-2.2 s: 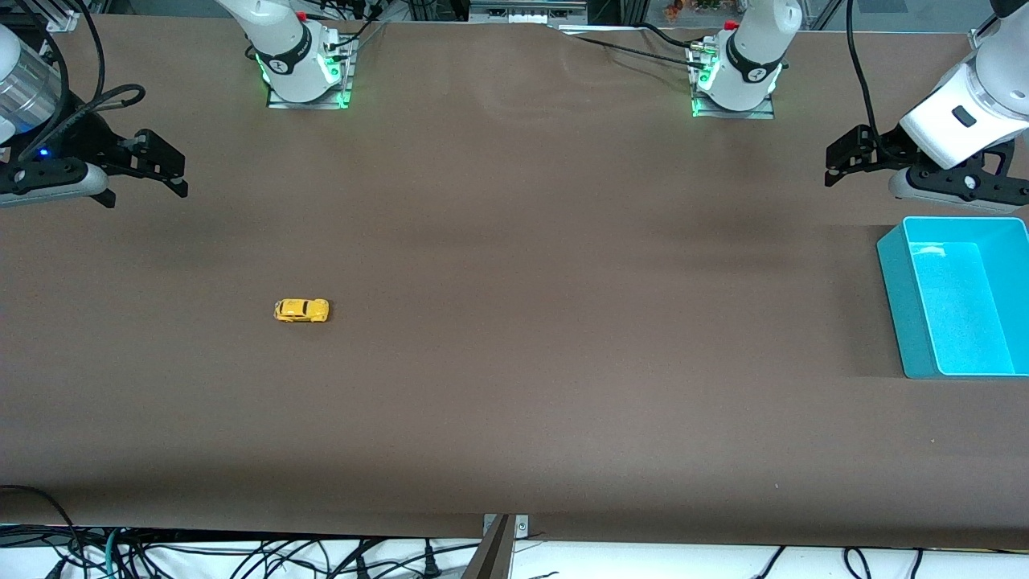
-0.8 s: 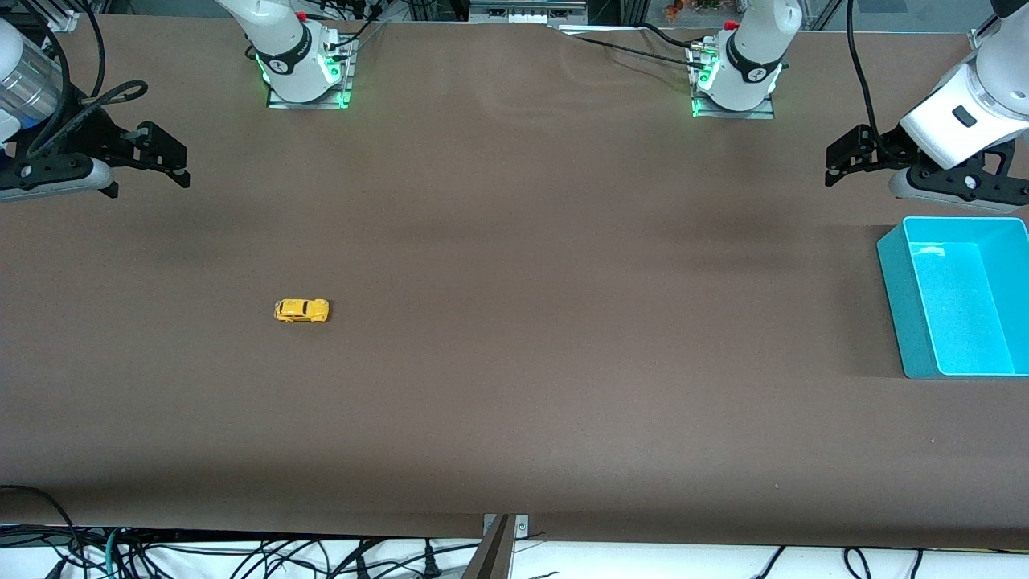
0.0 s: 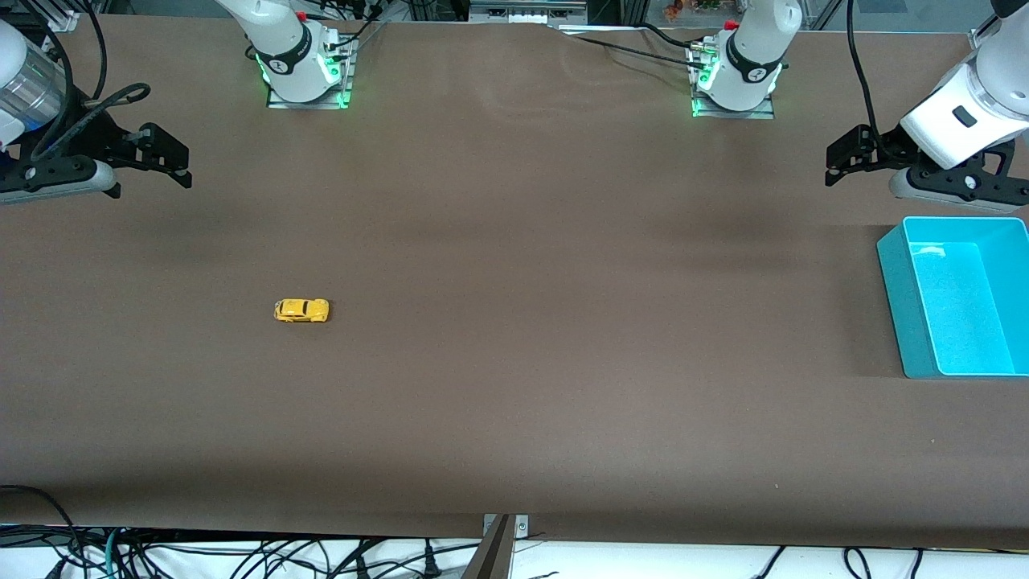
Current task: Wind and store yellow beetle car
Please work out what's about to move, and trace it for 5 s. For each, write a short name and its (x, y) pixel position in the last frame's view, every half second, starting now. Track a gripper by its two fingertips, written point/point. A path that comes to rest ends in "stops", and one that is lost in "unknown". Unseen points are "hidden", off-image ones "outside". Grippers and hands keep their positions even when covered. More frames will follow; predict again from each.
robot's right gripper: (121, 192)/(186, 182) (122, 192)/(187, 182) (122, 191)/(187, 182) (130, 191)/(193, 181) (164, 206)/(223, 194) (205, 233)/(250, 198) (244, 270)/(270, 227) (278, 300)/(292, 258) (300, 314)/(308, 274) (298, 318)/(305, 278) (298, 322)/(303, 286)

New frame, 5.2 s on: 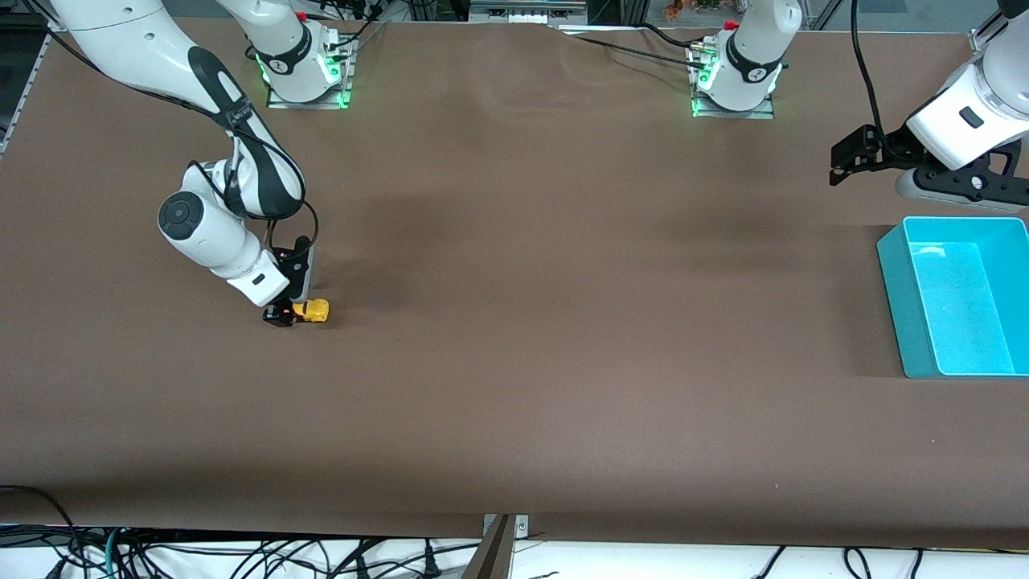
yellow beetle toy car: (302, 310) (301, 309) (299, 306) (299, 306) (299, 306) (286, 306) (259, 305) (223, 303) (203, 300) (218, 297) (351, 293)
robot's right gripper: (298, 320)/(303, 289) (299, 318)/(302, 300) (298, 316)/(301, 298) (298, 314)/(301, 296) (298, 314)/(301, 296) (285, 314)/(287, 297) (257, 315)/(259, 297) (220, 313)/(221, 296) (197, 307)/(199, 291) (200, 305)/(203, 271) (147, 303)/(155, 256)

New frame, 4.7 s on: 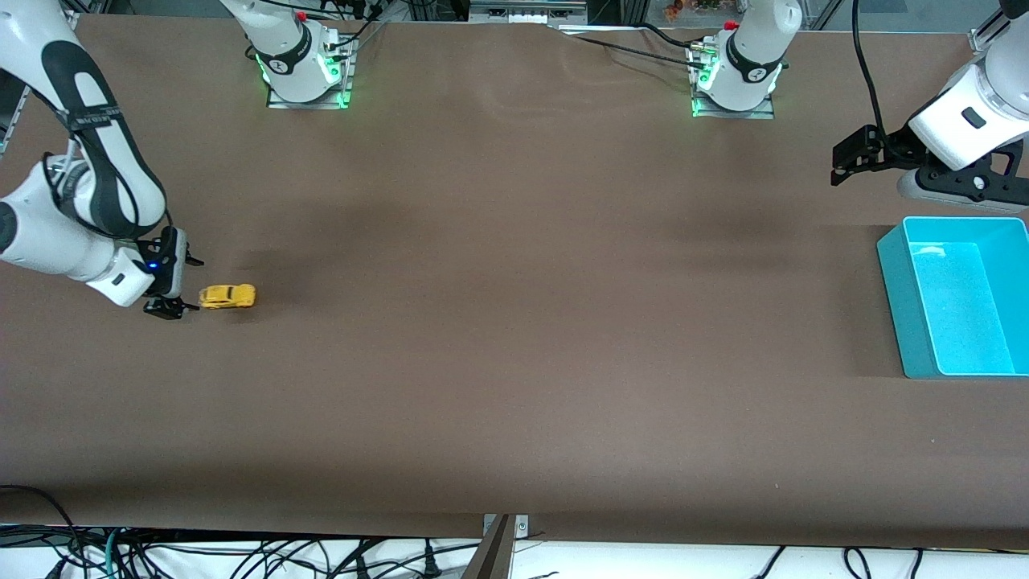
yellow beetle toy car: (227, 296) (410, 291) (598, 285) (768, 281) (858, 278) stops
robot's left gripper: (836, 179)/(900, 189) (836, 179)/(900, 189) (836, 179)/(900, 189) (836, 179)/(900, 189) (834, 179)/(899, 189) (824, 177)/(887, 189) (834, 172)/(891, 201) (887, 185)/(934, 226) (898, 215)/(926, 263) (859, 240)/(873, 282) (856, 254)/(865, 293)
robot's right gripper: (194, 307)/(197, 266) (125, 295)/(142, 246) (103, 246)/(149, 203) (107, 210)/(166, 184) (100, 191)/(164, 177) (98, 187)/(163, 174) (97, 186)/(162, 174) (97, 186)/(162, 174) (101, 186)/(166, 174) (102, 185)/(166, 175) (81, 182)/(147, 175)

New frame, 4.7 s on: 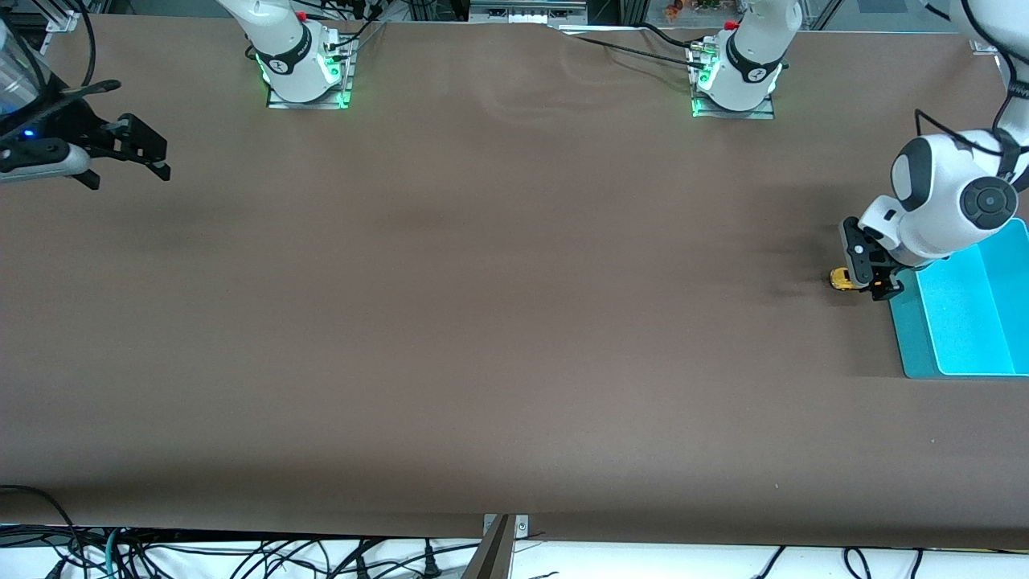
yellow beetle toy car: (857, 278) (857, 278) (857, 278) (851, 283) (895, 278) (950, 266) (965, 269) (945, 282) (942, 285) hidden hidden
robot's left gripper: (855, 248)/(865, 289) (861, 253)/(870, 291) (857, 260)/(864, 291) (850, 276)/(853, 295) (894, 270)/(897, 291) (969, 248)/(973, 270) (966, 263)/(971, 283) (963, 263)/(971, 300) (991, 256)/(998, 301) (971, 258)/(985, 309) (877, 276)/(900, 324)
robot's right gripper: (98, 184)/(163, 176) (81, 181)/(147, 175) (74, 179)/(141, 172) (73, 178)/(139, 172) (69, 179)/(135, 173) (89, 177)/(153, 170) (99, 176)/(164, 168) (100, 174)/(164, 169) (102, 175)/(167, 170) (104, 187)/(168, 183) (107, 190)/(171, 185)

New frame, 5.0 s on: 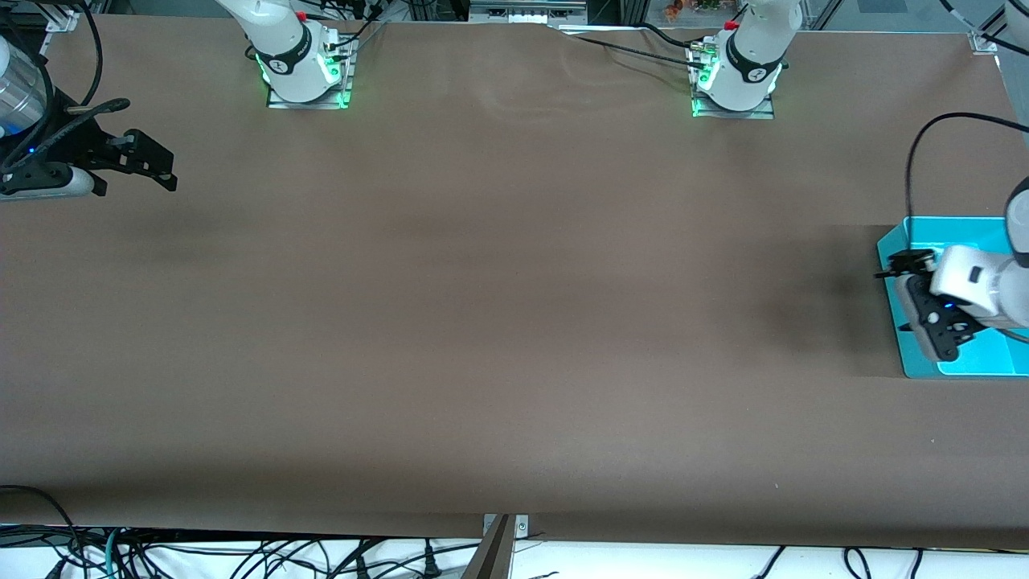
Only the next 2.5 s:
robot's left gripper: (884, 275)/(906, 324) (837, 264)/(868, 309) (820, 214)/(868, 255) (833, 211)/(890, 230) (865, 217)/(925, 224) (864, 214)/(925, 218)

